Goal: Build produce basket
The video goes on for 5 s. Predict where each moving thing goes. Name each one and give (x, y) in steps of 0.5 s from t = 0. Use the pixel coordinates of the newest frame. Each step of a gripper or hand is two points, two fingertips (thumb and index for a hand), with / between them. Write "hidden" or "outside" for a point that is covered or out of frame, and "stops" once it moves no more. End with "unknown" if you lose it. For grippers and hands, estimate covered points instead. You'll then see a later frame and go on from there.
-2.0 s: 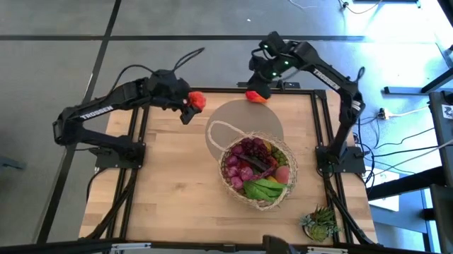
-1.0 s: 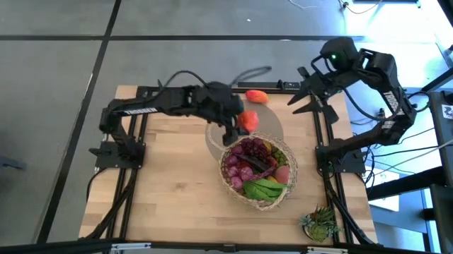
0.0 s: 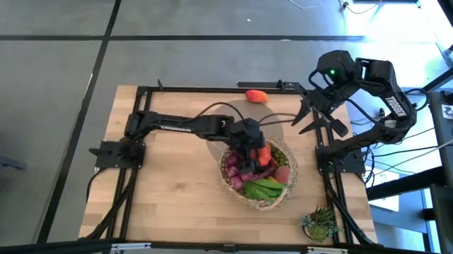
red bell pepper: (261, 154) (262, 155) (262, 154) (262, 149) (262, 146) (262, 145) (268, 149) (276, 155) stops
robot's left gripper: (261, 151)/(261, 166) (261, 152)/(262, 168) (261, 147)/(263, 164) (261, 145)/(263, 161) (260, 141)/(263, 158) (260, 139)/(263, 156) (260, 140)/(263, 158) (263, 138)/(264, 157) (257, 122)/(258, 144) (247, 100)/(251, 120) (236, 84)/(241, 101)
robot's right gripper: (299, 134)/(292, 126) (299, 137)/(293, 129) (299, 137)/(293, 129) (299, 137)/(293, 129) (299, 137)/(293, 129) (299, 137)/(292, 129) (299, 137)/(292, 129) (299, 137)/(292, 129) (299, 136)/(292, 129) (296, 134)/(289, 126) (278, 87)/(282, 80)

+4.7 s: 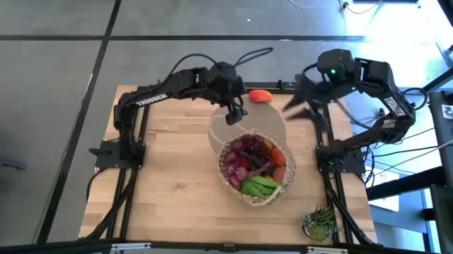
hand on the right: outside outside outside outside (282, 236)/(292, 224) (280, 236)/(291, 224) (280, 236)/(290, 224) (279, 240)/(291, 224) (279, 248)/(292, 222) stops
robot's left gripper: (243, 94)/(248, 113) (229, 75)/(233, 91) (211, 63)/(215, 78) (210, 63)/(214, 78) (210, 63)/(214, 77) (207, 60)/(213, 75) (209, 60)/(213, 77) (213, 65)/(217, 82) (220, 73)/(222, 91) (225, 74)/(226, 93) (223, 69)/(225, 88)
robot's right gripper: (286, 122)/(283, 114) (272, 85)/(275, 78) (262, 90)/(263, 84) (262, 95)/(264, 90) (265, 95)/(267, 90) (263, 97)/(265, 92) (262, 97)/(264, 92) (261, 96)/(264, 91) (257, 99)/(261, 93) (260, 98)/(266, 86) (259, 106)/(265, 94)

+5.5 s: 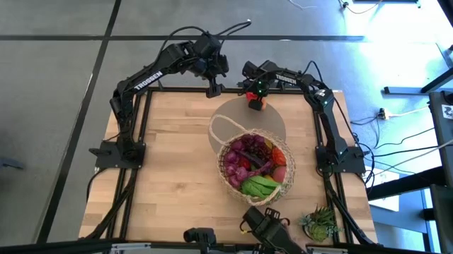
red-orange mango: (256, 100) (251, 100) (250, 90) (252, 88) (251, 99) (246, 137) (244, 152) (242, 155) (242, 152) (241, 154) (240, 156)
robot's left gripper: (223, 69)/(225, 88) (223, 69)/(225, 88) (223, 69)/(225, 88) (223, 69)/(225, 88) (223, 69)/(226, 88) (217, 66)/(221, 85) (204, 59)/(207, 81) (201, 65)/(204, 86) stops
robot's right gripper: (257, 107)/(261, 96) (252, 106)/(255, 99) (251, 97)/(255, 90) (254, 97)/(258, 89) (251, 109)/(256, 100) (251, 150)/(253, 140) (241, 170)/(245, 160) (245, 167)/(250, 155) (246, 163)/(251, 152) (246, 161)/(253, 146) (246, 161)/(253, 147)

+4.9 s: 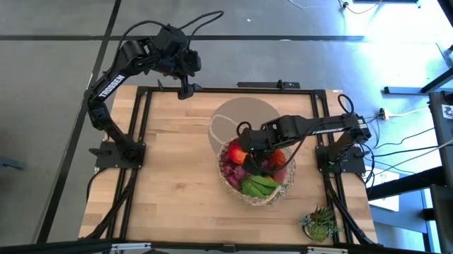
robot's left gripper: (200, 66)/(202, 88) (202, 68)/(205, 89) (201, 91)/(204, 102) (211, 109)/(214, 114) (220, 118)/(221, 126) (219, 116)/(223, 124) (220, 117)/(223, 127) (220, 120)/(224, 131) (223, 120)/(229, 133) (225, 123)/(231, 138) (225, 121)/(229, 131)
robot's right gripper: (246, 161)/(253, 147) (246, 160)/(253, 146) (251, 153)/(257, 138) (258, 155)/(262, 138) (259, 159)/(263, 141) (264, 169)/(265, 153) (264, 171)/(266, 155) (264, 171)/(266, 155) (264, 171)/(266, 155) (263, 168)/(265, 152) (261, 165)/(265, 149)

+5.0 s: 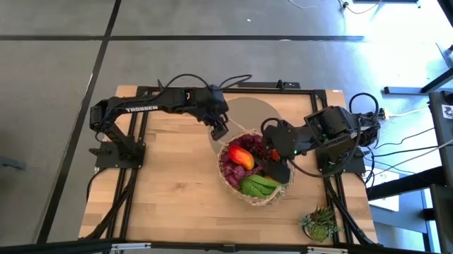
red bell pepper: (277, 156) (277, 156) (277, 156) (277, 156) (277, 156) (277, 155) (276, 154) (268, 151) (259, 142) (253, 107) (256, 104)
red-orange mango: (241, 157) (241, 157) (241, 156) (241, 156) (241, 156) (241, 156) (241, 155) (232, 150) (222, 140) (220, 115) (224, 114)
wicker basket of produce: (256, 168) (256, 168) (256, 167) (255, 167) (255, 167) (255, 166) (254, 165) (248, 162) (238, 151) (236, 121) (239, 119)
robot's left gripper: (225, 121)/(229, 130) (223, 118)/(224, 121) (224, 120)/(224, 121) (223, 119)/(223, 119) (224, 121)/(224, 121) (224, 122)/(224, 122) (225, 121)/(225, 121) (224, 115)/(224, 115) (222, 102)/(222, 102) (216, 83)/(216, 83) (219, 84)/(219, 84)
robot's right gripper: (261, 165)/(264, 150) (262, 182)/(264, 167) (263, 185)/(266, 170) (270, 200)/(269, 184) (266, 211)/(264, 194) (262, 200)/(262, 194) (261, 195)/(261, 195) (264, 185)/(264, 185) (264, 158)/(264, 158) (259, 113)/(259, 112) (262, 111)/(262, 111)

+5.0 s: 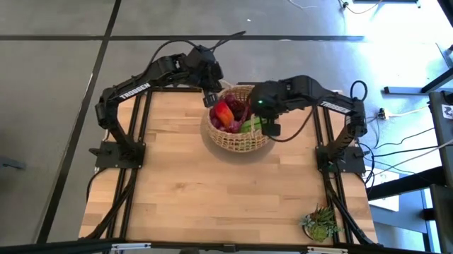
robot's left gripper: (219, 84)/(219, 84) (219, 84)/(219, 86) (216, 79)/(218, 85) (212, 75)/(214, 81) (194, 71)/(195, 73) (161, 85)/(161, 85) (137, 103)/(137, 103) (121, 112)/(121, 112) (126, 113)/(126, 113) (151, 114)/(151, 114) (173, 125)/(173, 125)
robot's right gripper: (262, 111)/(262, 111) (262, 115)/(262, 112) (262, 115)/(263, 108) (260, 104)/(261, 96) (279, 95)/(279, 93) (311, 93)/(311, 93) (315, 103)/(315, 103) (311, 116)/(311, 116) (310, 123)/(310, 123) (294, 131)/(294, 131) (286, 136)/(286, 136)

